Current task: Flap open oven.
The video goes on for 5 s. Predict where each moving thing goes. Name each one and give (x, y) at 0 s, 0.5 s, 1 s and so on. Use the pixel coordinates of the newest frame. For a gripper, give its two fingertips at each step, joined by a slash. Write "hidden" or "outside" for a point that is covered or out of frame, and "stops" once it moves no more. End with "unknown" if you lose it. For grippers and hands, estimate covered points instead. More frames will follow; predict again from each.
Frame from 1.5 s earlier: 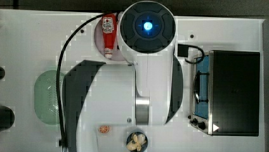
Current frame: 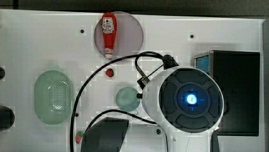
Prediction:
blue oven door with black handle: (202, 87) (202, 87) (202, 87) (202, 87) (202, 87) (202, 87) (202, 87) (199, 87) (185, 86) (181, 86) (179, 86)
gripper: (156, 102)/(150, 94) (170, 96)/(164, 90) (197, 93)/(189, 90) (215, 95)/(207, 93) (215, 96)/(208, 95) (208, 91)/(201, 90) (207, 90)/(200, 90) (197, 87)/(190, 87) (176, 85)/(170, 85) (166, 86)/(161, 87) (162, 87)/(158, 87)

